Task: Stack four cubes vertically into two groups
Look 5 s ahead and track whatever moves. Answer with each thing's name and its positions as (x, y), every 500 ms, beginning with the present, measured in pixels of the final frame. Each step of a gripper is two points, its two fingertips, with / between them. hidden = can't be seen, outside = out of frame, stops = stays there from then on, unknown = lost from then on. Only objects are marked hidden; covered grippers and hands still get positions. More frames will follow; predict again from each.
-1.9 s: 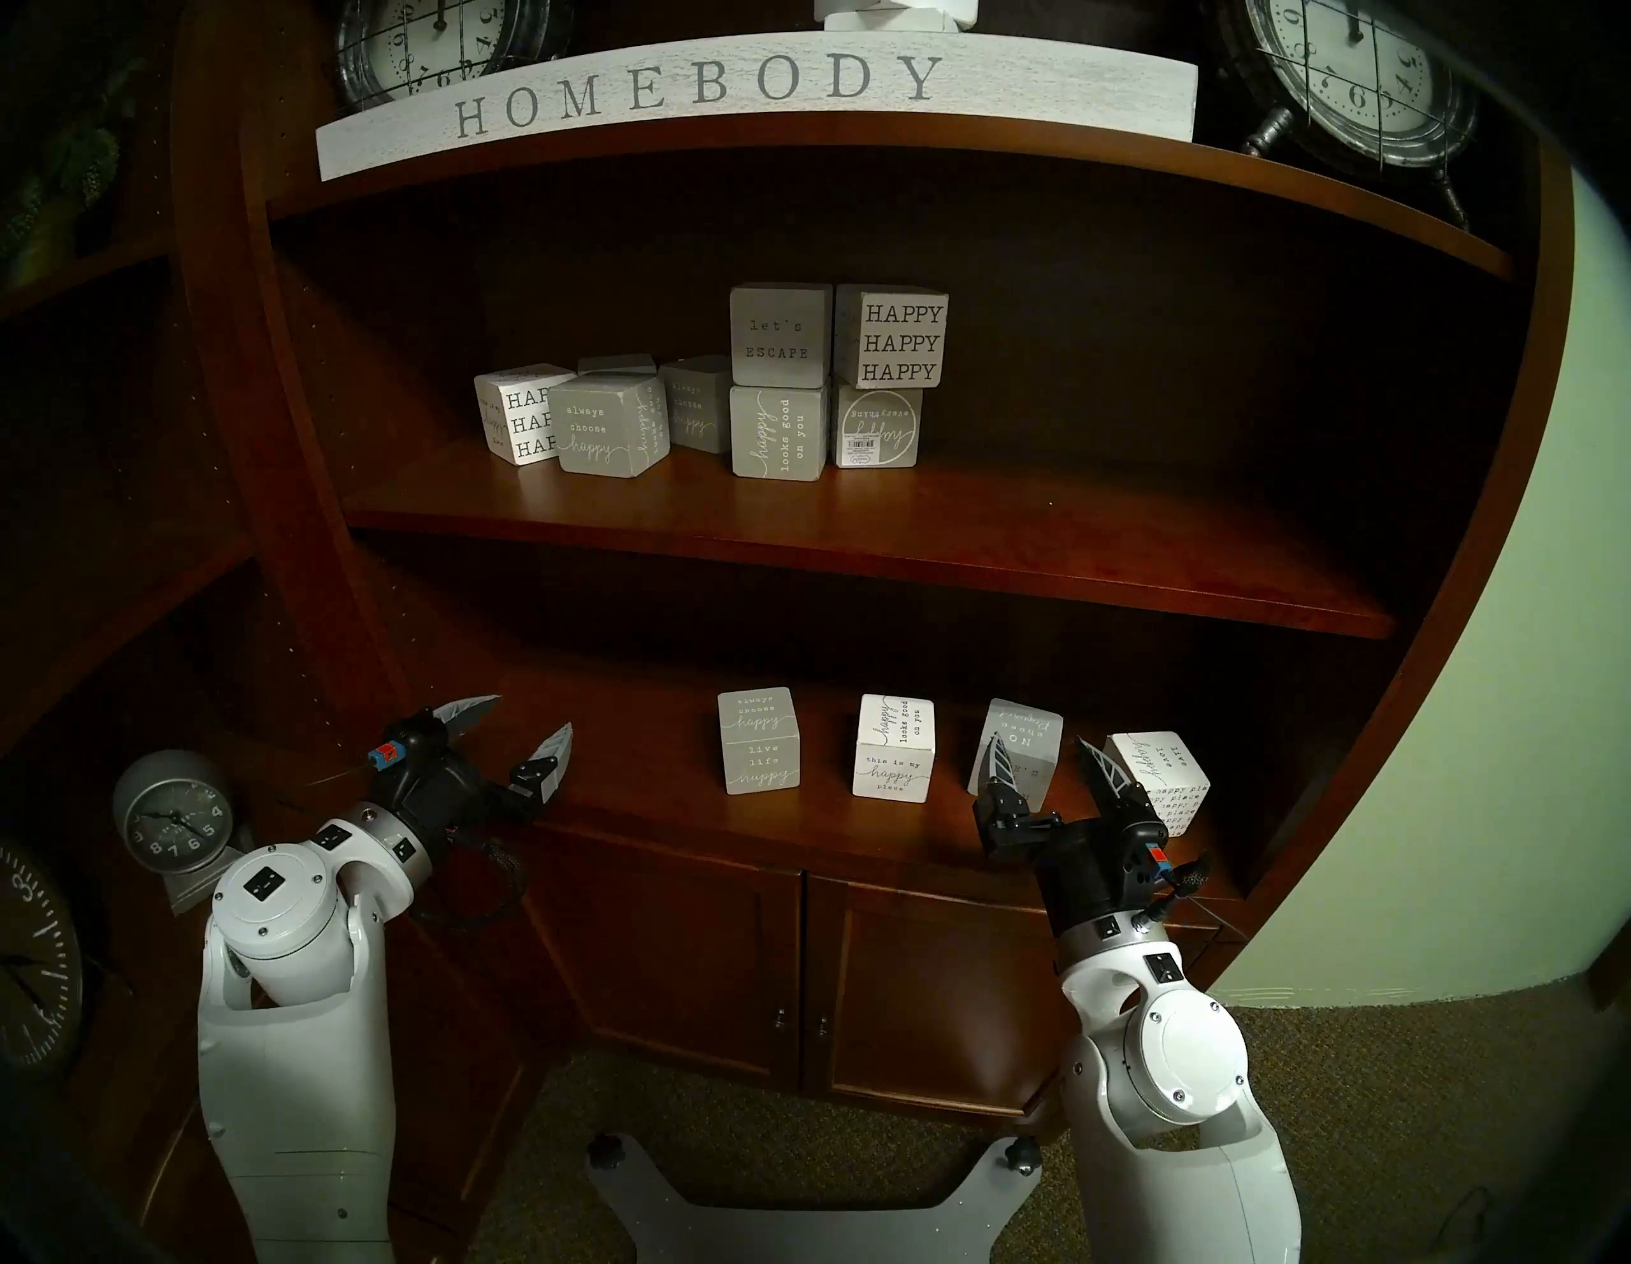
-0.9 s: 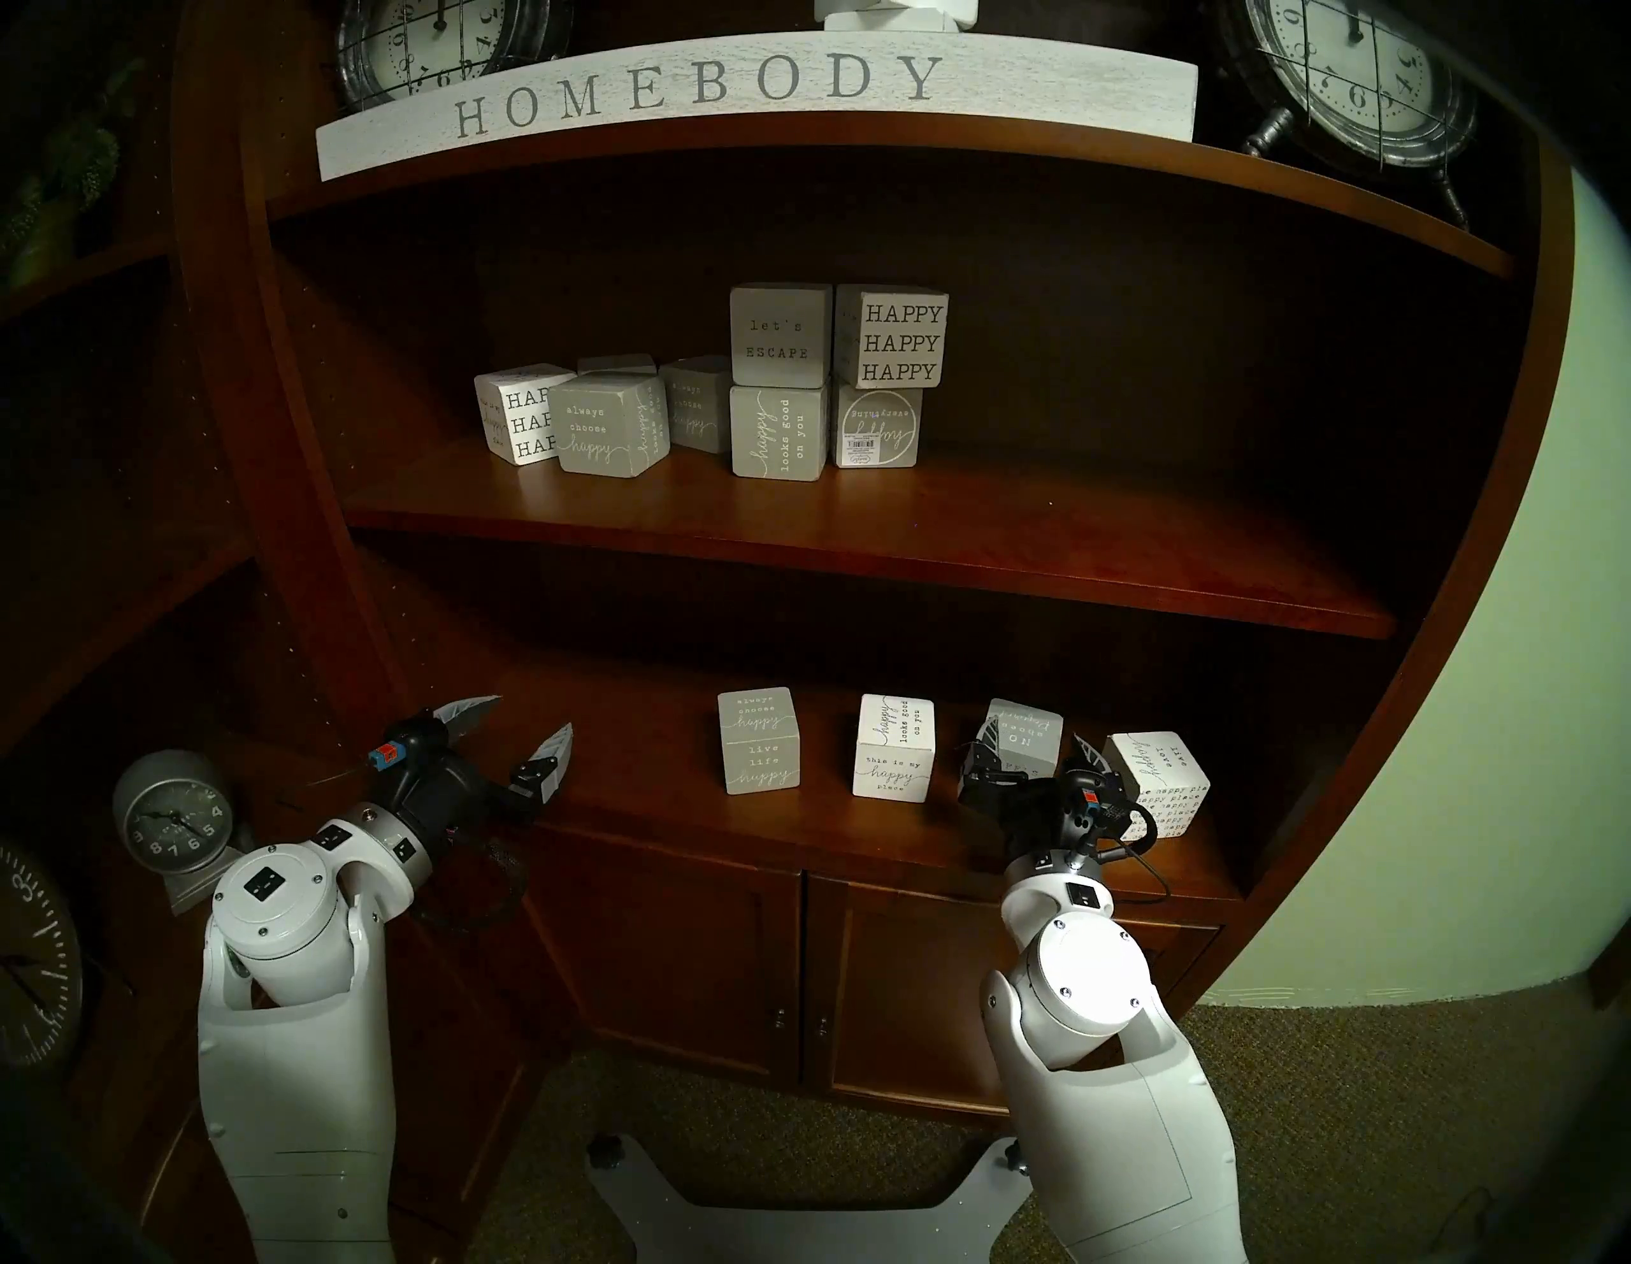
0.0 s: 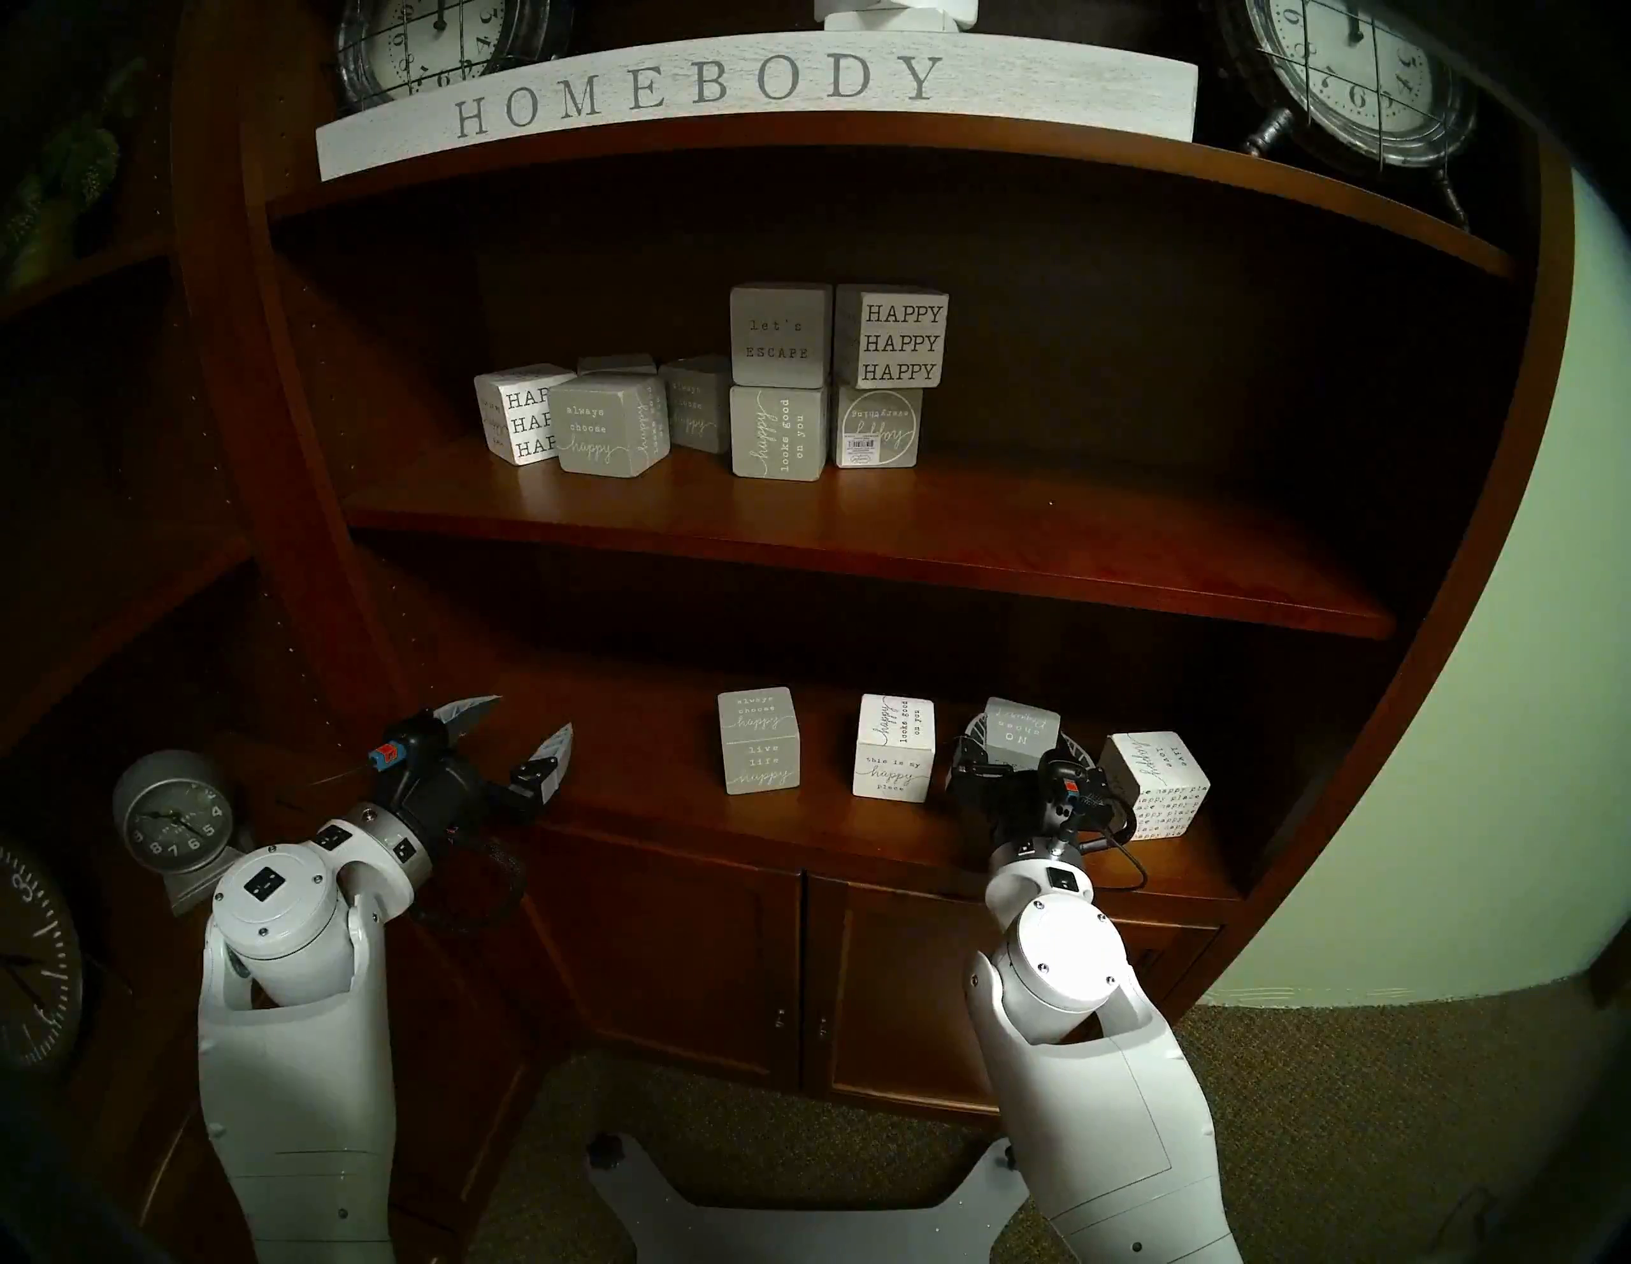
robot's right gripper: (1055, 731)/(981, 713) (1044, 731)/(970, 715) (1046, 731)/(972, 716) (1047, 729)/(973, 718) (1053, 734)/(976, 725) (1050, 729)/(974, 726) (1065, 721)/(991, 727) (1043, 732)/(973, 741) (1031, 716)/(961, 725) (1029, 721)/(961, 728) (1022, 727)/(955, 735)

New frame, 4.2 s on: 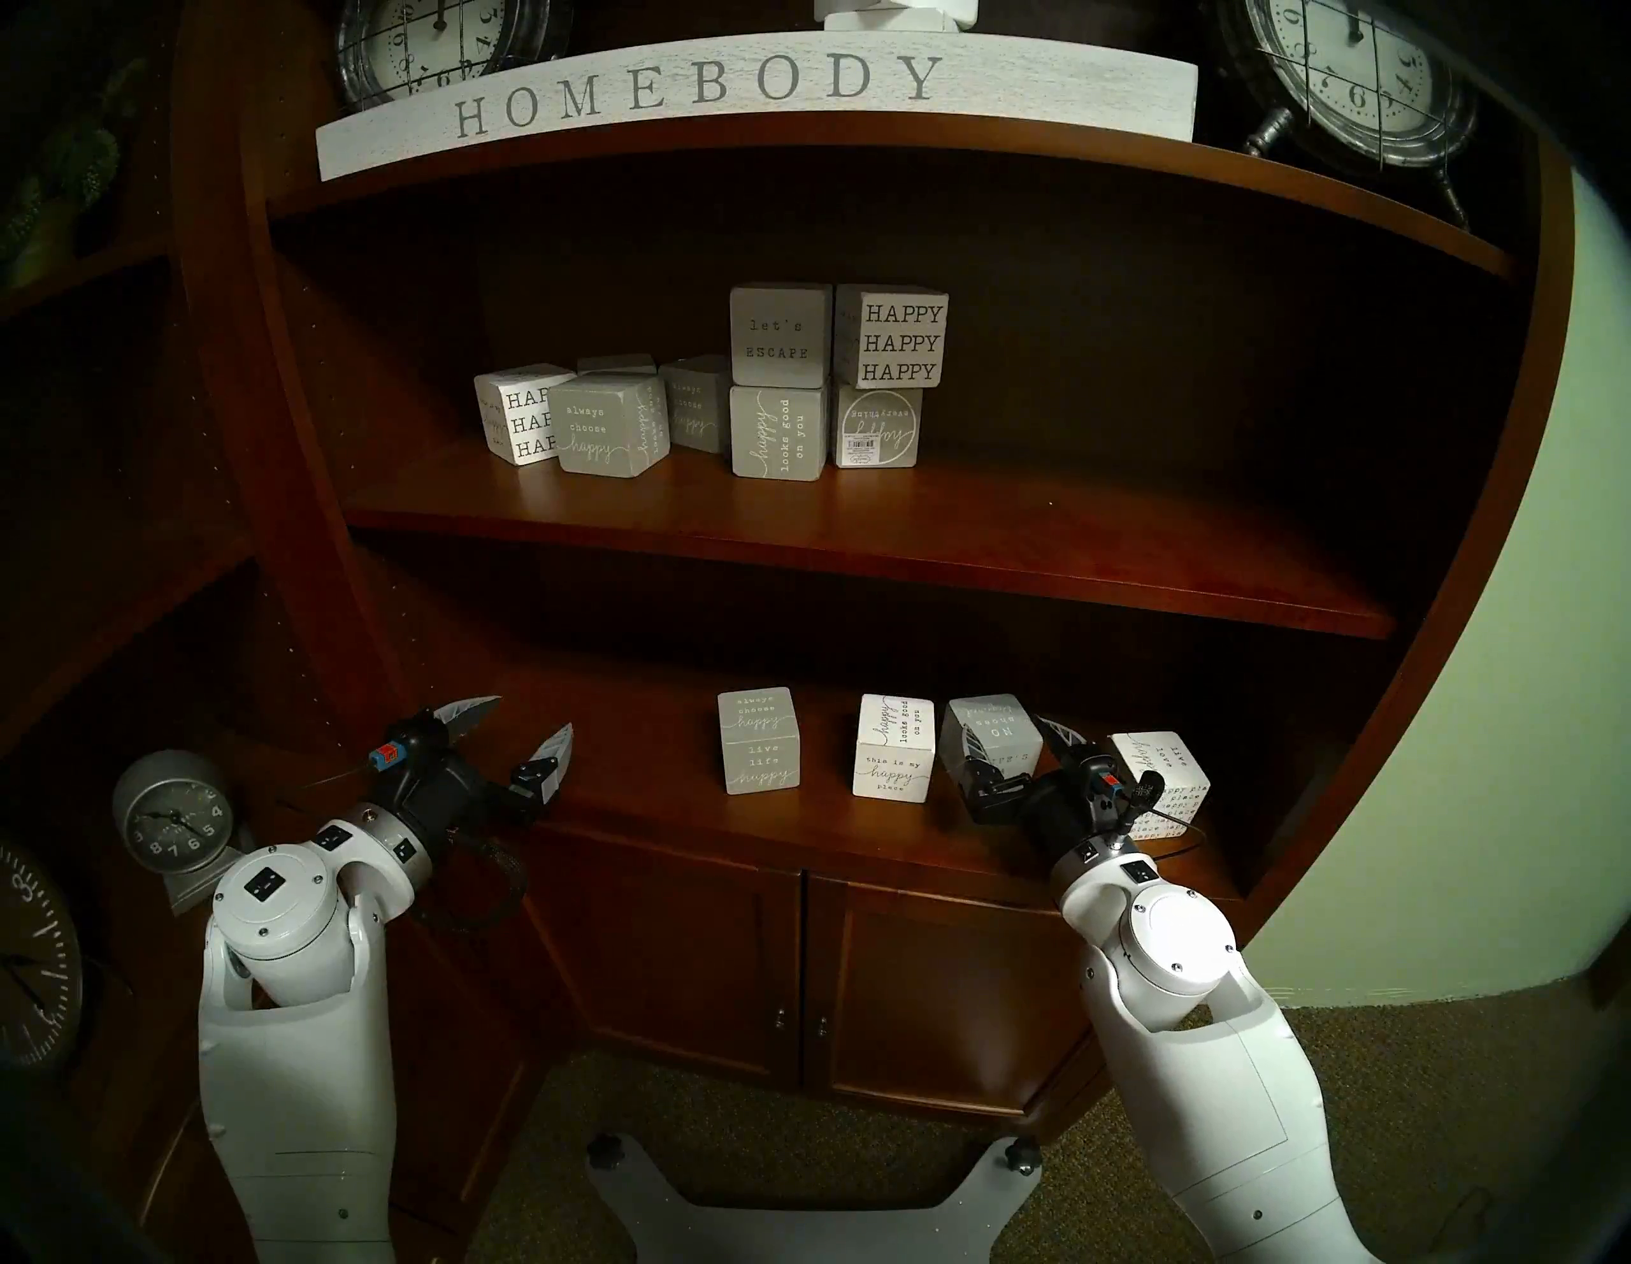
gray cube with lettering: (989, 747) (989, 747) (989, 747) (991, 741) (979, 706) (917, 679) (834, 685) (782, 689) (763, 684) stops
robot's right gripper: (1032, 716)/(963, 725) (1025, 725)/(957, 733) (1021, 730)/(954, 737) (1011, 735)/(958, 741) (1001, 697)/(956, 703) (941, 665)/(895, 674) (844, 671)/(796, 682) (797, 676)/(749, 688) (779, 672)/(731, 685) stops

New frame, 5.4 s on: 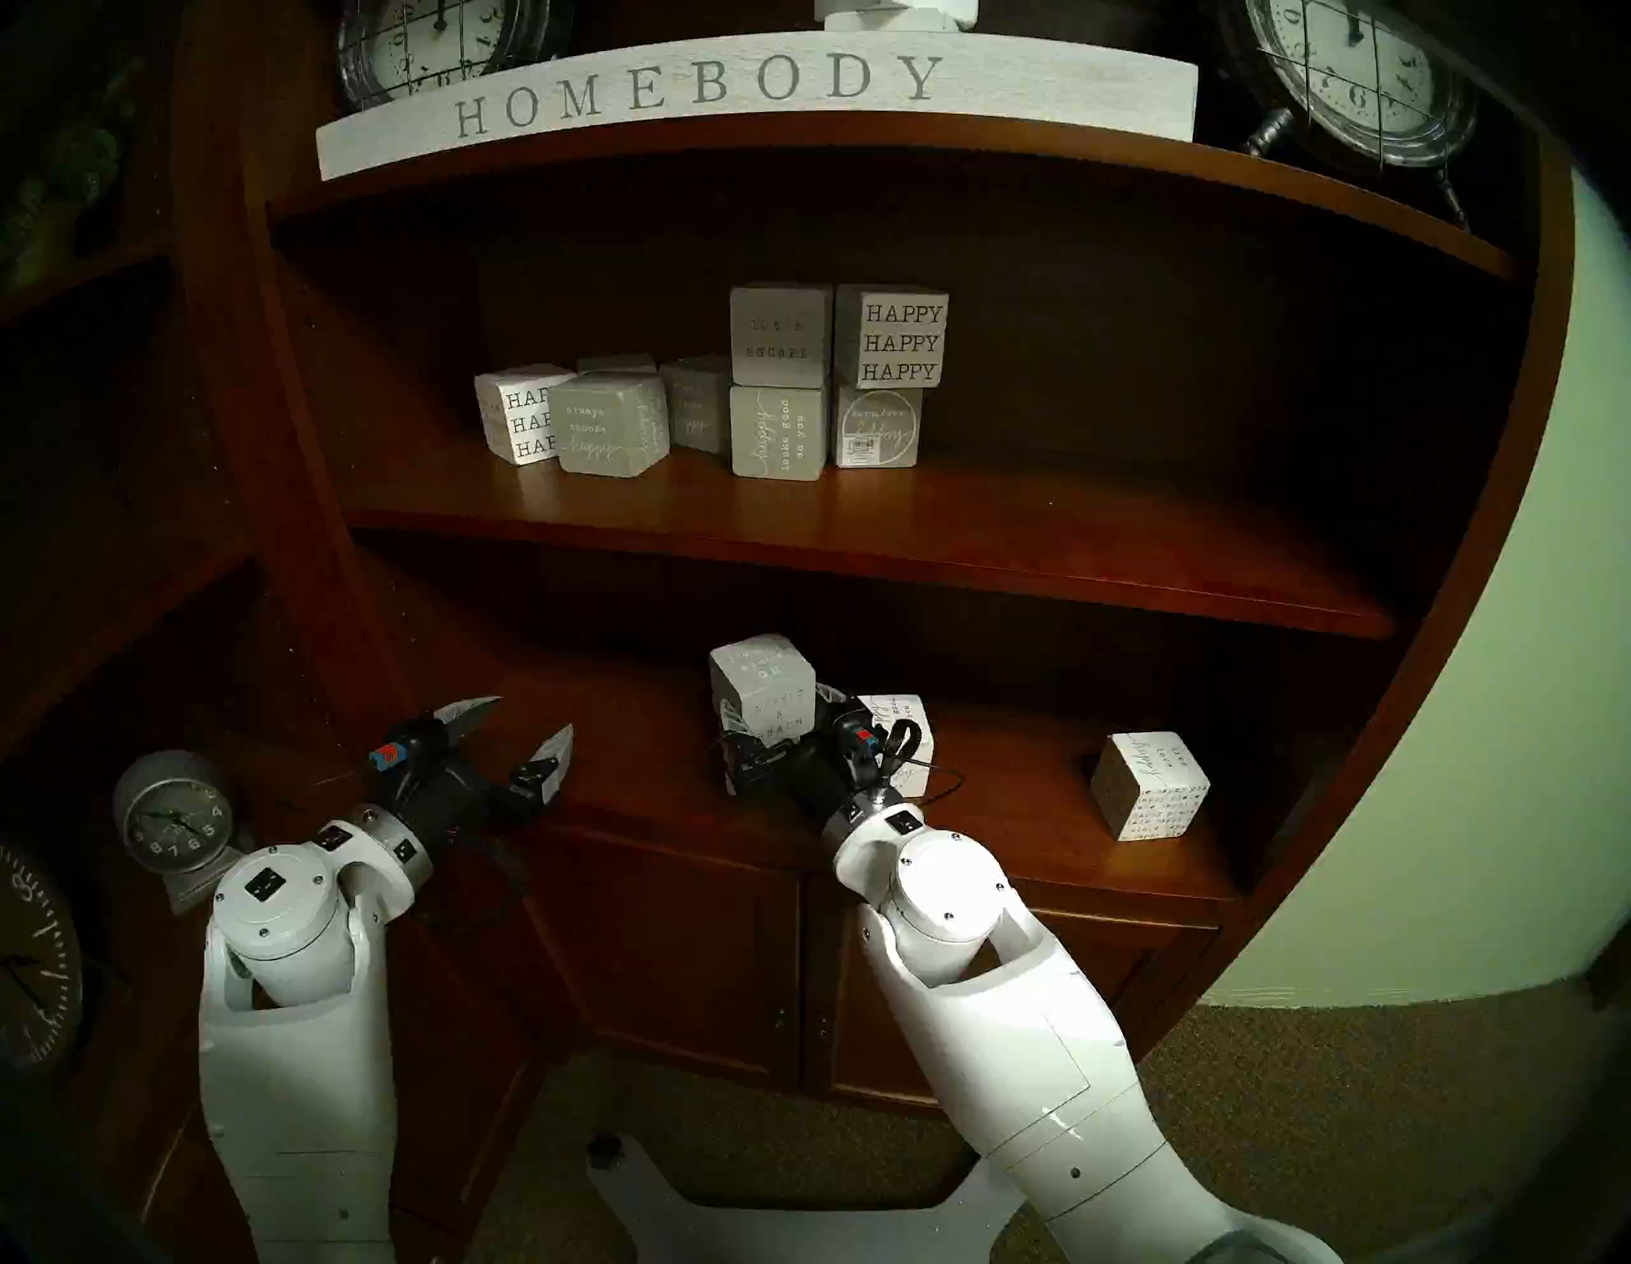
robot's right gripper: (791, 680)/(724, 698) (791, 677)/(722, 697) (795, 671)/(724, 691) (801, 655)/(728, 677) (805, 642)/(732, 664) (811, 628)/(735, 649) (888, 625)/(808, 644) (1020, 639)/(935, 648) (1112, 679)/(1022, 676) (1205, 766)/(1116, 753) (1223, 791)/(1142, 779)

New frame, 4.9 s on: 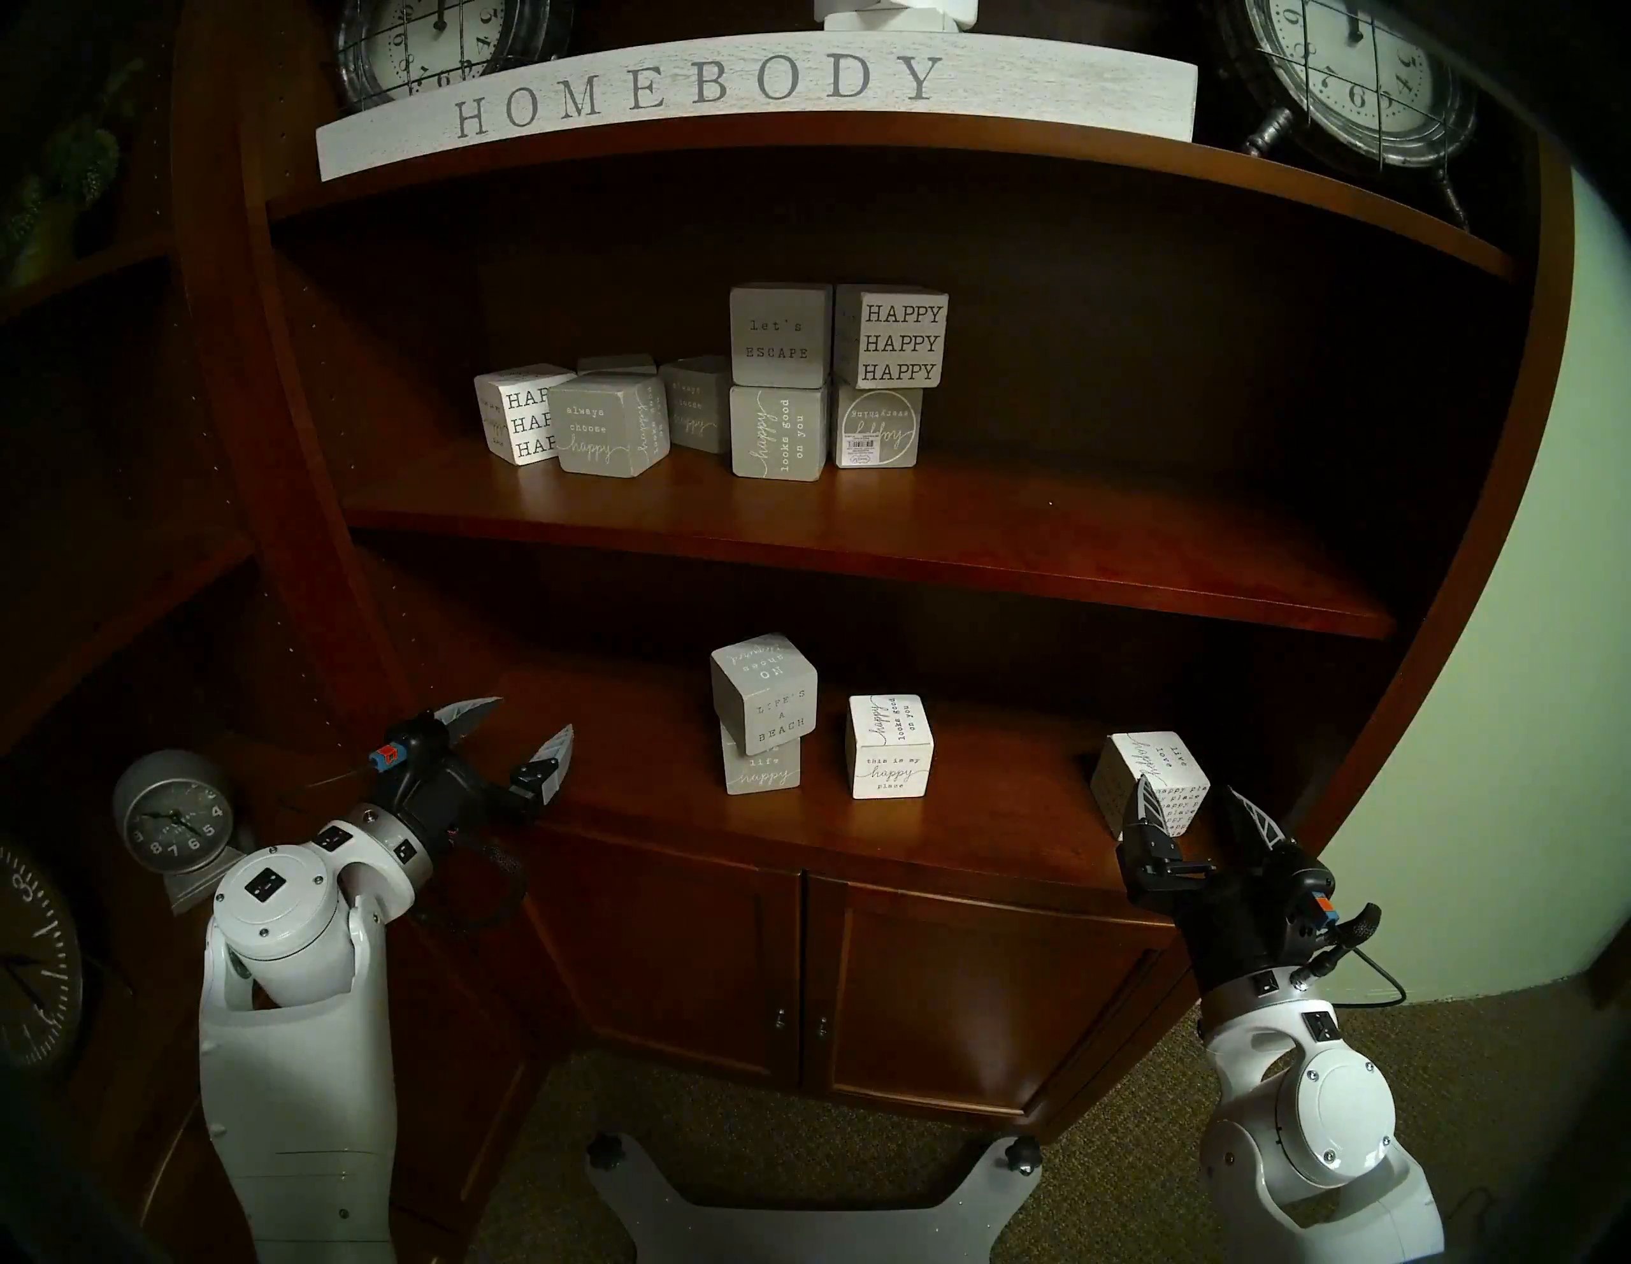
white cube with lettering: (1149, 785) (1149, 785) (1149, 785) (1149, 785) (1148, 784) (1140, 781) (1132, 778) (1117, 772) (1106, 766) (1102, 761) (1094, 752)
robot's right gripper: (1222, 787)/(1140, 775) (1221, 784)/(1142, 771) (1223, 765)/(1145, 749) (1220, 760)/(1144, 742) (1226, 756)/(1151, 736) (1203, 770)/(1131, 752) (1189, 767)/(1118, 748) (1154, 767)/(1083, 749) (1144, 763)/(1072, 748) (1147, 760)/(1076, 746) (1127, 749)/(1077, 740)

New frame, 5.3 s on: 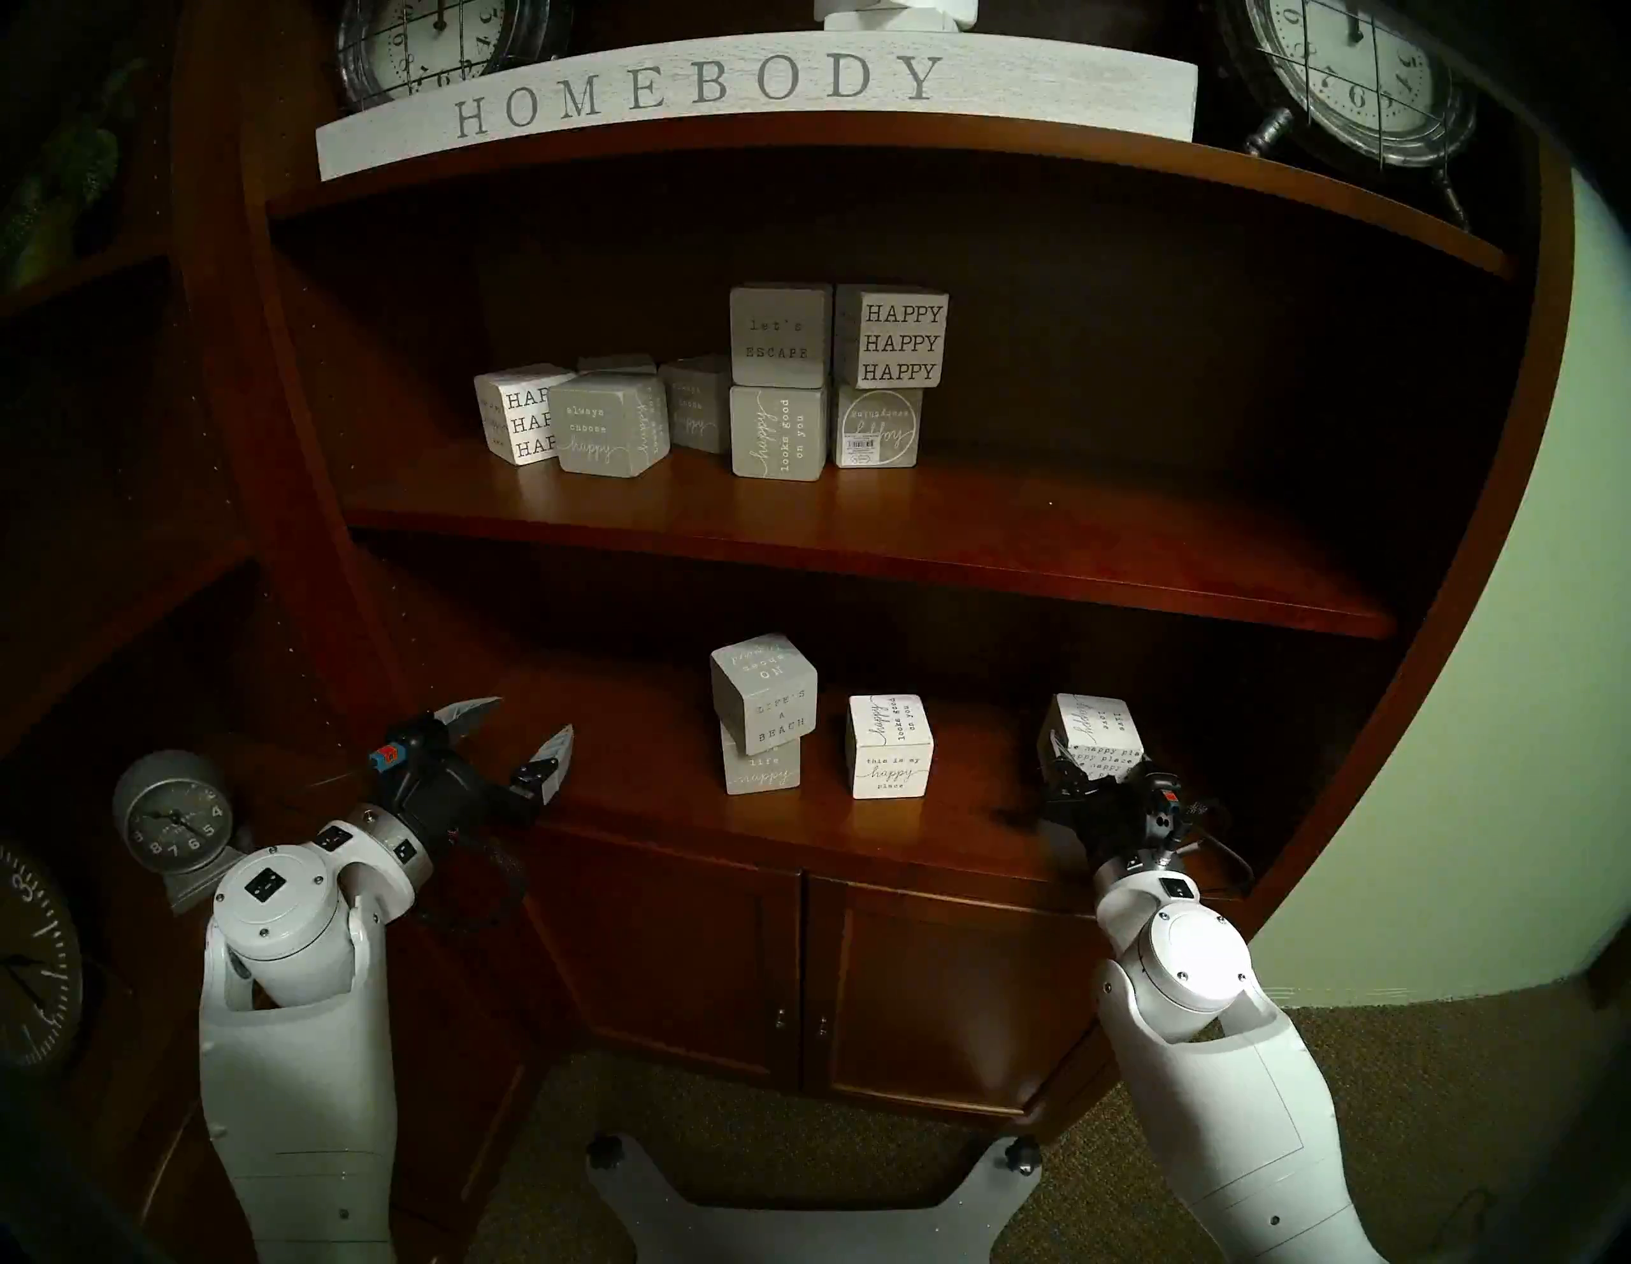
white cube with lettering: (1088, 747) (1017, 708) (970, 682) (942, 668) (923, 670) (911, 680) (909, 686) (906, 692) stops
robot's right gripper: (1111, 738)/(1063, 731) (1047, 693)/(996, 689) (986, 665)/(935, 662) (963, 653)/(912, 649) (944, 656)/(892, 653) (935, 671)/(884, 669) (932, 680)/(880, 677) (936, 680)/(872, 677) (935, 680)/(863, 676) stops

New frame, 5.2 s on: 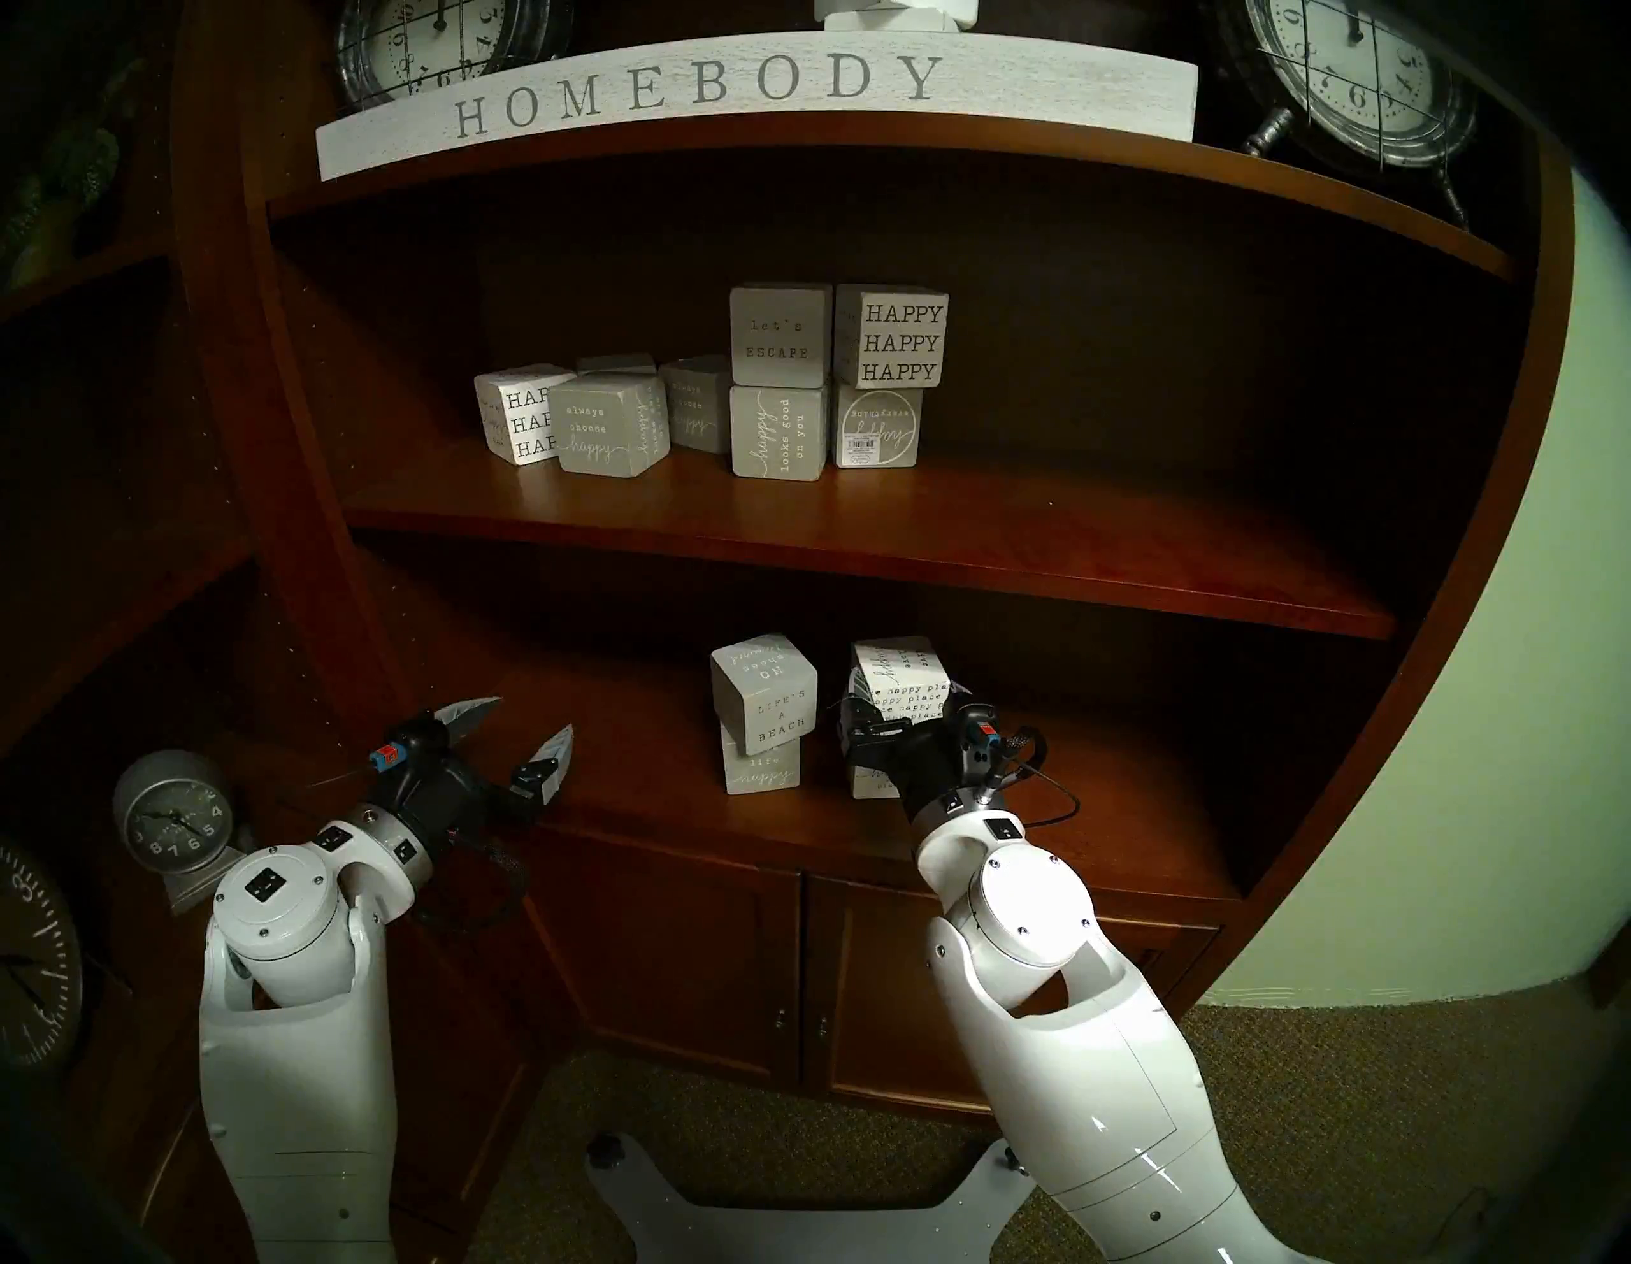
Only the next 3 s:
robot's right gripper: (929, 671)/(856, 666) (939, 653)/(865, 647) (949, 635)/(872, 628) (964, 629)/(884, 628) (983, 673)/(905, 699) (957, 740)/(895, 792) (951, 773)/(910, 842)

